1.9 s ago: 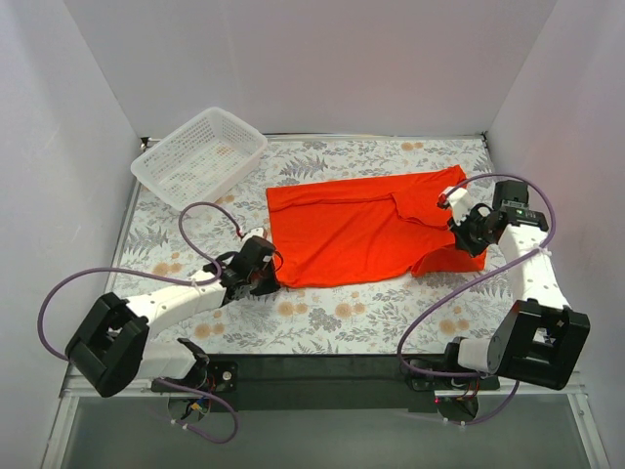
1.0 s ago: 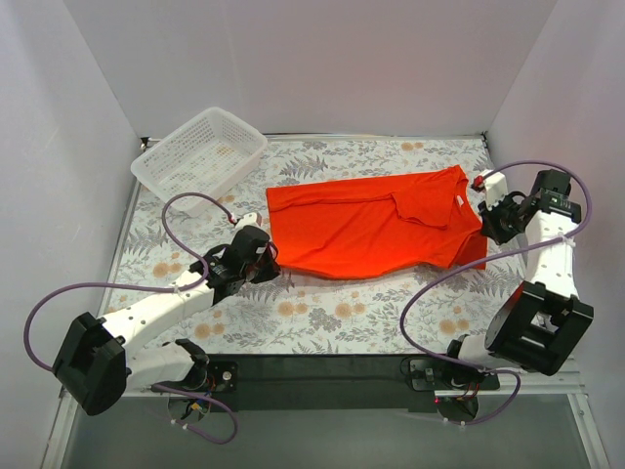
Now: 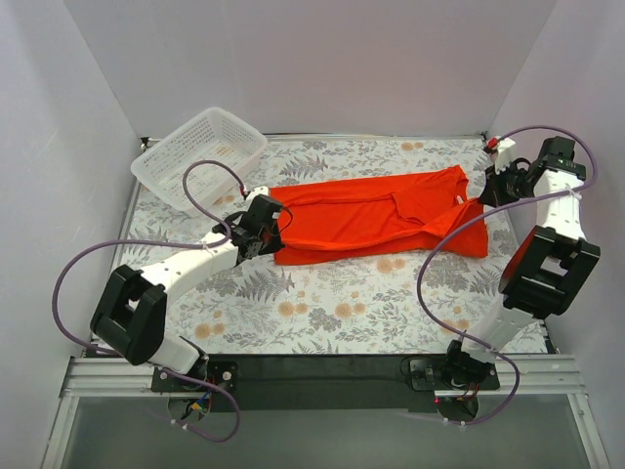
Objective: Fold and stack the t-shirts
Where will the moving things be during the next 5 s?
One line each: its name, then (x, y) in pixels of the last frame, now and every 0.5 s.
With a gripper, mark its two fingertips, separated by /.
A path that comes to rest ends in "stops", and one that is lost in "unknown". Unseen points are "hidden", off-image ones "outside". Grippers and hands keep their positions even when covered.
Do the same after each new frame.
robot's left gripper: (279, 241)/(279, 241) (273, 239)/(273, 239) (275, 237)/(275, 237) (274, 239)/(274, 239) (274, 238)/(274, 238) (274, 237)/(274, 237) (274, 236)/(274, 236) (273, 235)/(273, 235) (270, 232)/(278, 225) (260, 209)/(276, 194) (235, 233)/(254, 217)
robot's right gripper: (479, 199)/(479, 199) (469, 196)/(469, 196) (462, 189)/(462, 189) (453, 184)/(453, 184) (446, 177)/(446, 177) (443, 172)/(443, 172) (432, 174)/(432, 174) (430, 170)/(435, 168) (426, 179)/(436, 175) (427, 199)/(438, 197) (420, 210)/(426, 210)

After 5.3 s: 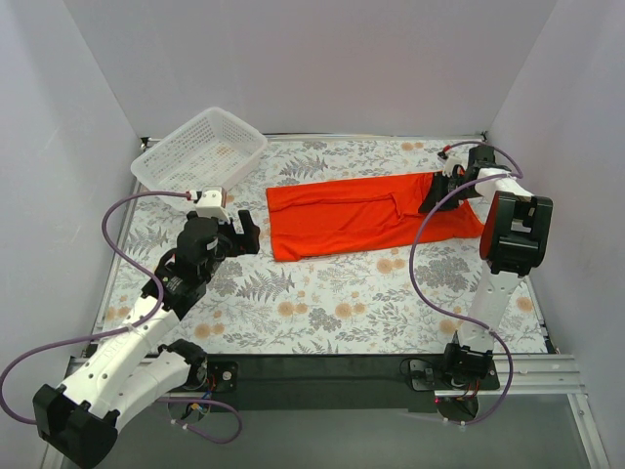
red t-shirt: (373, 215) (373, 215) (373, 214) (372, 213) (372, 213) (372, 213) (372, 213) (372, 213) (353, 241) (348, 248) (348, 248)
robot's left gripper: (237, 234)/(256, 219) (239, 235)/(258, 219) (241, 237)/(260, 222) (257, 251)/(276, 237) (265, 259)/(284, 246) (268, 265)/(287, 253) (277, 263)/(289, 253) (283, 255)/(283, 255) (281, 304)/(281, 304) (278, 276)/(296, 254) (322, 193)/(341, 183)
robot's right gripper: (419, 209)/(421, 209) (406, 183)/(406, 183) (387, 187)/(393, 185) (475, 218)/(487, 216) (477, 228)/(486, 228) (485, 220)/(489, 219) (480, 216)/(491, 214) (470, 220)/(481, 216) (455, 223)/(465, 217) (444, 227)/(454, 222) (450, 224)/(459, 222)

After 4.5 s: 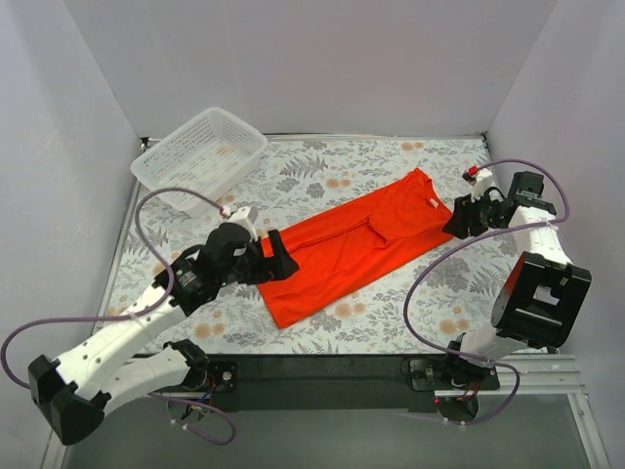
red t-shirt: (348, 248) (348, 248) (348, 248) (348, 248) (348, 248) (338, 239) (321, 230) (314, 228) (315, 228) (328, 221) (337, 216)
robot's left gripper: (278, 276)/(296, 254) (322, 193)/(341, 183) (339, 207)/(351, 200) (345, 208)/(354, 203) (356, 207)/(357, 206) (347, 198)/(347, 198) (308, 186)/(308, 186) (305, 180)/(315, 168) (275, 190)/(287, 178) (261, 237)/(273, 223) (256, 248)/(269, 233)
robot's right gripper: (444, 227)/(454, 222) (450, 224)/(459, 222) (452, 229)/(461, 227) (453, 229)/(462, 228) (453, 229)/(462, 228) (453, 229)/(462, 228) (449, 233)/(457, 232) (411, 208)/(421, 209) (402, 180)/(407, 183) (414, 168)/(415, 168) (423, 174)/(431, 176)

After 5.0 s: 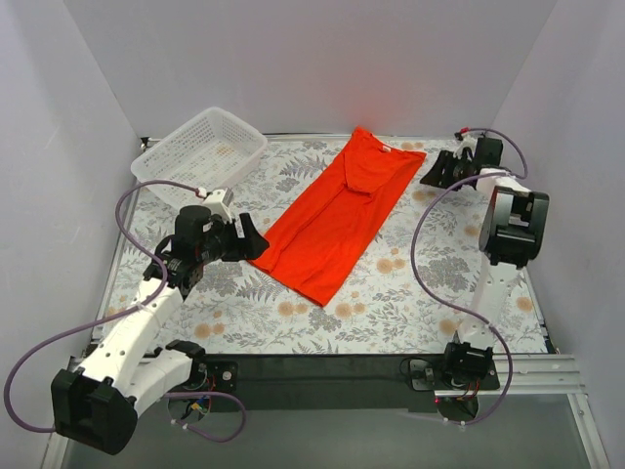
red t-shirt: (337, 216) (337, 216) (337, 216) (337, 216) (340, 218) (350, 233) (353, 240) stops
robot's left gripper: (255, 250)/(267, 235) (249, 260)/(261, 244) (246, 257)/(256, 240) (240, 260)/(245, 243) (245, 267)/(249, 251) (269, 281)/(274, 266) (286, 288)/(296, 276) (284, 284)/(302, 299) (292, 319)/(297, 332) (296, 316)/(300, 328) (296, 322)/(296, 323)
robot's right gripper: (421, 179)/(430, 181) (355, 300)/(350, 283) (331, 304)/(324, 291) (321, 306)/(316, 296) (321, 303)/(321, 303) (363, 332)/(363, 332) (375, 343)/(367, 332) (378, 300)/(377, 282) (375, 310)/(373, 292) (374, 338)/(367, 320) (365, 348)/(358, 331)

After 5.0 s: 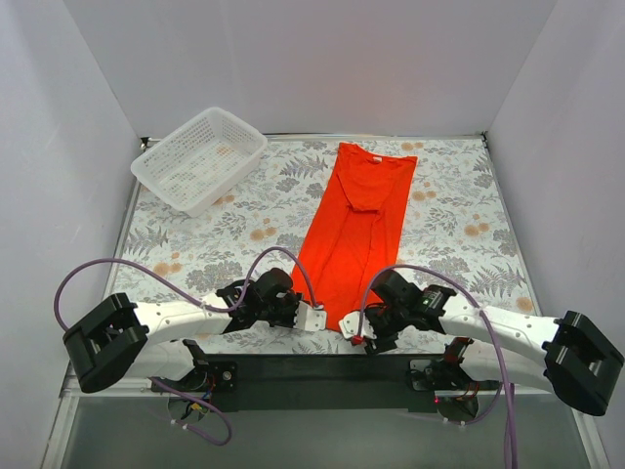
red t-shirt: (353, 240) (356, 236) (358, 232) (360, 228) (361, 225) (362, 222) (362, 219) (362, 214) (363, 211) stops
robot's left gripper: (296, 322)/(296, 323) (297, 324)/(297, 324) (306, 319)/(306, 319) (325, 281)/(325, 281) (331, 263)/(331, 263) (332, 250)/(332, 250) (338, 240)/(338, 240) (338, 227)/(338, 227) (338, 217)/(338, 217) (343, 204)/(343, 204) (340, 206)/(340, 206)
robot's right gripper: (365, 348)/(358, 331) (358, 333)/(358, 333) (362, 315)/(362, 315) (378, 280)/(378, 280) (384, 264)/(384, 264) (388, 254)/(388, 254) (389, 242)/(389, 242) (392, 230)/(392, 230) (392, 217)/(392, 217) (398, 208)/(398, 208) (398, 205)/(398, 205)

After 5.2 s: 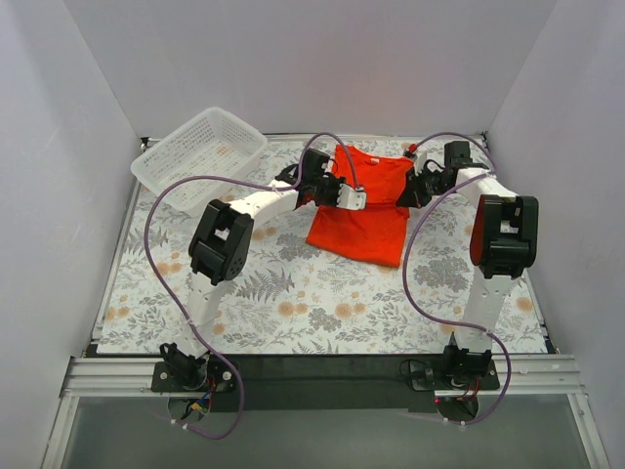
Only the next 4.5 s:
robot's left gripper: (337, 205)/(337, 205) (335, 203)/(335, 203) (336, 199)/(336, 200) (332, 174)/(344, 193) (325, 179)/(346, 184) (325, 177)/(333, 170) (327, 188)/(334, 181) (329, 191)/(336, 184) (329, 195)/(337, 188) (336, 188)/(339, 185)
robot's right gripper: (397, 202)/(397, 202) (394, 201)/(394, 201) (394, 200)/(394, 200) (402, 183)/(409, 180) (384, 195)/(388, 191) (384, 200)/(388, 197) (389, 199)/(393, 196) (389, 199)/(393, 196) (394, 199)/(398, 196) (394, 200)/(398, 197)

